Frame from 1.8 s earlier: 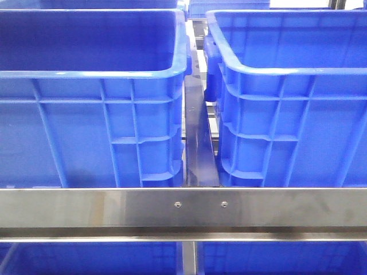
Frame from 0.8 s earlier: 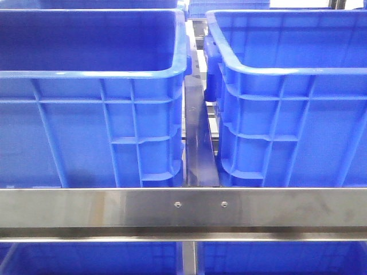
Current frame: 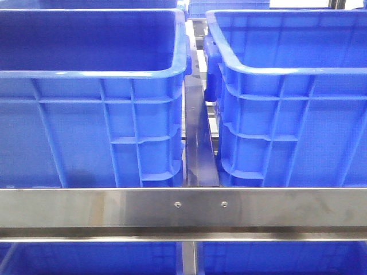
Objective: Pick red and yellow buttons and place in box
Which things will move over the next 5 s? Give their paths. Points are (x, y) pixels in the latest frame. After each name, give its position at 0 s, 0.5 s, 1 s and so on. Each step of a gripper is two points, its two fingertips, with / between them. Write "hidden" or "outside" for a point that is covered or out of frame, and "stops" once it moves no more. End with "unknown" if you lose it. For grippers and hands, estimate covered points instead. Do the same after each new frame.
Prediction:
left gripper: outside outside (2, 39)/(51, 41) (31, 63)/(76, 63) (60, 98)/(100, 96) (70, 107)/(94, 106) (81, 41)/(100, 36) outside outside outside outside

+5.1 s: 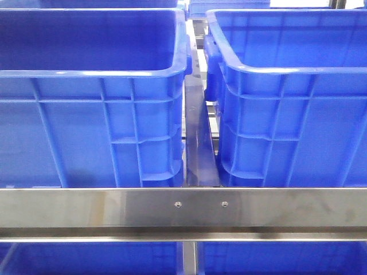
right gripper: outside outside outside outside outside outside outside outside outside (327, 21)/(345, 24) (310, 43)/(329, 46)

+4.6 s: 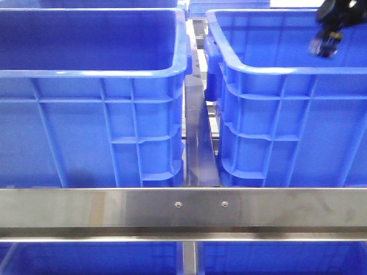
red push button: (329, 38) hidden hidden hidden (298, 80) stops
right gripper: (320, 33)/(338, 35) (306, 47)/(326, 49) (292, 61)/(315, 64) (275, 70)/(312, 74) (278, 38)/(317, 41) outside outside outside outside outside outside

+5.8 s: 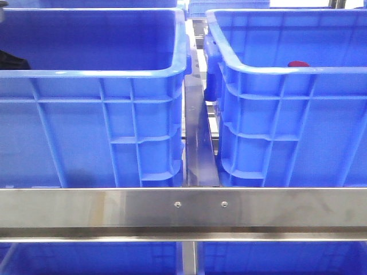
left gripper: (0, 100)/(14, 102) (0, 100)/(11, 102) (0, 104)/(8, 106) (0, 99)/(3, 100) (0, 51)/(3, 52) (0, 10)/(7, 13) outside outside outside outside outside

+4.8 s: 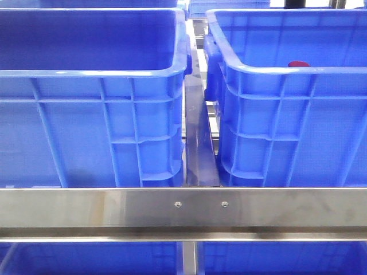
yellow push button: hidden hidden hidden hidden (161, 0) (165, 1) (175, 0) hidden (361, 53) hidden hidden
right gripper: outside outside outside outside outside outside outside outside (354, 47)/(366, 50) (343, 64)/(362, 67) (339, 71)/(359, 74)

